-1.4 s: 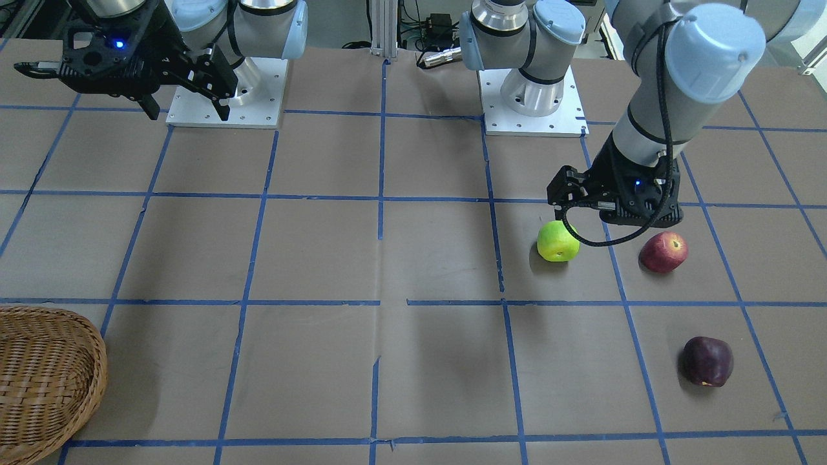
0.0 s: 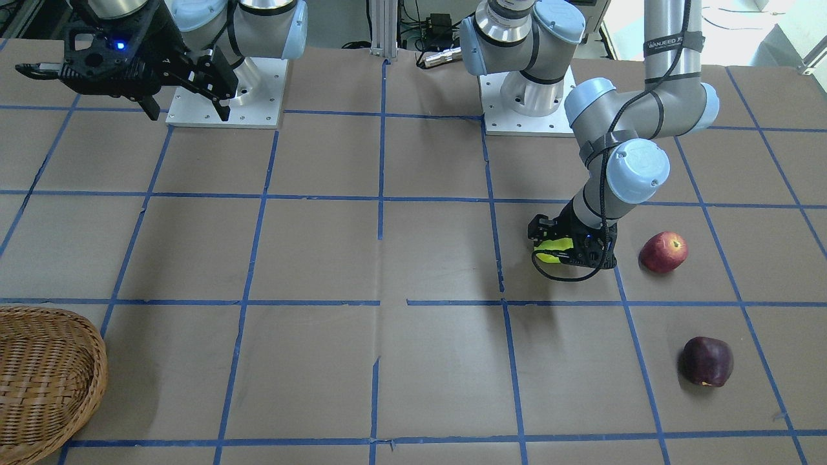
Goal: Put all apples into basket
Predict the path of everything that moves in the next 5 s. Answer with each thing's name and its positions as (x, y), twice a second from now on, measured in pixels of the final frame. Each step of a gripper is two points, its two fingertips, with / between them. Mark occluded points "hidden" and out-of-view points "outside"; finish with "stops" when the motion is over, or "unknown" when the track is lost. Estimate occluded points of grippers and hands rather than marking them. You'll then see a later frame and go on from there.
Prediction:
green apple: (556, 245) (488, 262) (419, 279) (383, 286) (377, 284) (372, 283) (372, 283) (372, 283) (374, 284) (373, 288) (366, 293)
robot's left gripper: (572, 248)/(536, 244) (552, 262)/(514, 265) (446, 276)/(407, 283) (395, 279)/(358, 288) (425, 279)/(379, 286) (563, 250)/(515, 249) (677, 229)/(629, 220) (705, 243)/(659, 233) (687, 259)/(645, 246) (678, 265)/(639, 252) (670, 264)/(637, 255)
robot's right gripper: (225, 118)/(161, 117) (225, 118)/(161, 117) (225, 119)/(161, 118) (227, 134)/(164, 134) (224, 148)/(160, 148) (251, 198)/(189, 200) (346, 253)/(290, 260) (388, 270)/(339, 281) (397, 275)/(350, 285) (395, 283)/(349, 292) (383, 296)/(343, 304)

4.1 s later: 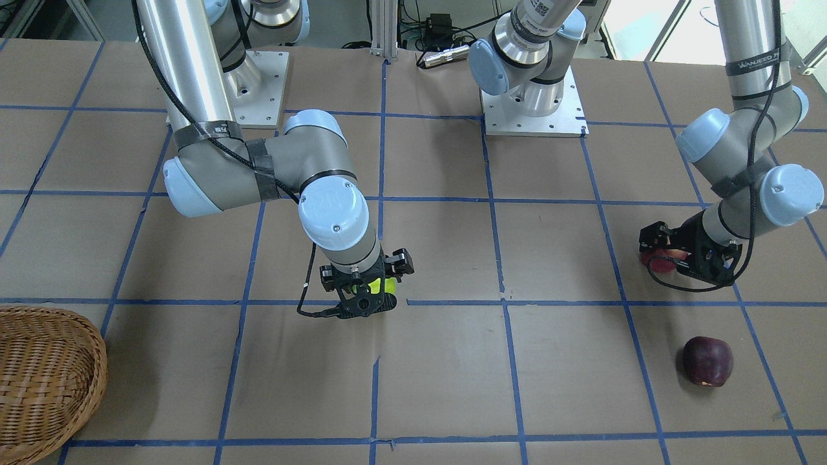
green apple: (375, 284) (372, 290) (347, 294) (297, 294) hidden hidden hidden hidden hidden hidden hidden
red apple: (663, 252) (663, 252) (635, 250) (559, 248) (497, 260) (435, 271) (385, 280) stops
robot's left gripper: (682, 262)/(641, 249) (674, 264)/(642, 254) (657, 264)/(623, 257) (563, 253)/(529, 255) (448, 266)/(413, 270) (405, 272)/(369, 277) (425, 273)/(379, 278) (545, 286)/(497, 286) (666, 314)/(611, 305) (735, 338)/(681, 325) (754, 362)/(701, 350)
robot's right gripper: (397, 277)/(351, 286) (392, 289)/(349, 297) (380, 298)/(339, 306) (270, 313)/(218, 314) (31, 329)/outside outside outside outside (11, 350)/outside (261, 300)/(197, 302) (385, 290)/(332, 289)

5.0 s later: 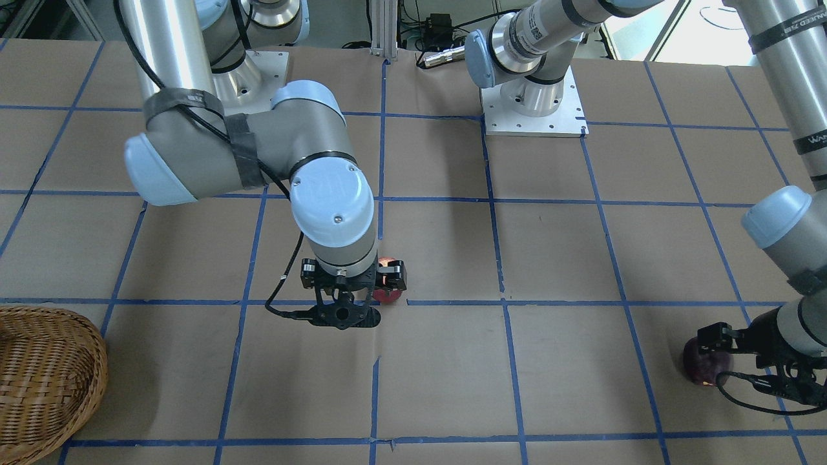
red apple: (385, 280) (384, 284) (383, 287) (383, 290) (268, 311) (150, 332) (50, 351) (26, 360) (3, 369) stops
dark purple apple: (706, 362) (690, 355) (674, 349) (658, 343) (563, 323) (463, 302) (384, 285) stops
robot's left gripper: (755, 362)/(702, 349) (733, 366)/(684, 353) (724, 364)/(685, 353) (680, 346)/(641, 338) (591, 314)/(552, 314) (478, 305)/(439, 313) (402, 278)/(366, 287) (401, 277)/(357, 287) (431, 258)/(381, 266) (501, 172)/(444, 170) (555, 133)/(494, 130)
robot's right gripper: (382, 289)/(329, 288) (410, 295)/(362, 292) (409, 289)/(363, 286) (402, 280)/(360, 276) (380, 293)/(340, 288) (222, 342)/(179, 325) (65, 364)/(17, 353) (33, 378)/outside (23, 372)/outside (13, 369)/outside (71, 338)/(10, 333)

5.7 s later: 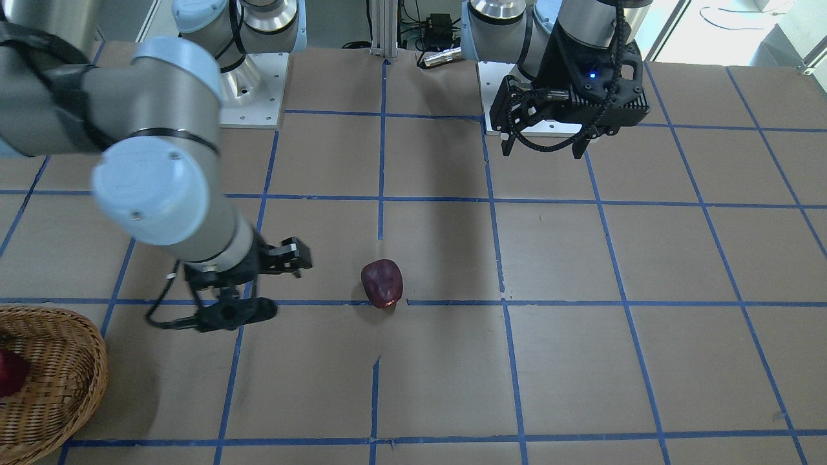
dark purple apple: (381, 283) (381, 283) (381, 287) (381, 292) (308, 309) (200, 331) (92, 354) (40, 374) (32, 385) (38, 389) (43, 392)
robot's right gripper: (325, 265)/(268, 277) (388, 264)/(339, 278) (398, 270)/(352, 283) (399, 278)/(355, 291) (393, 291)/(358, 299) (301, 327)/(258, 326) (109, 368)/(58, 361) (64, 393)/(15, 388) (56, 393)/(9, 389) (53, 390)/outside (51, 331)/outside

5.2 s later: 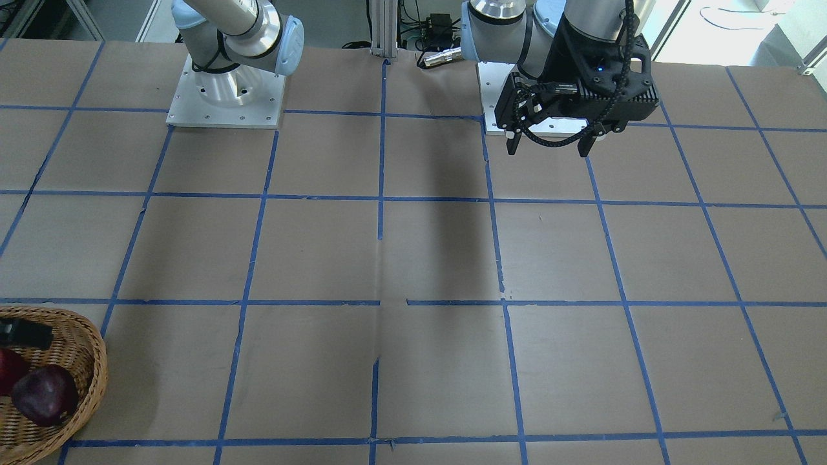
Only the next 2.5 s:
robot's right gripper: (74, 269)/(6, 265) (161, 172)/(96, 162) (226, 150)/(162, 140) (228, 150)/(166, 141) (228, 146)/(166, 138) (226, 140)/(164, 132)

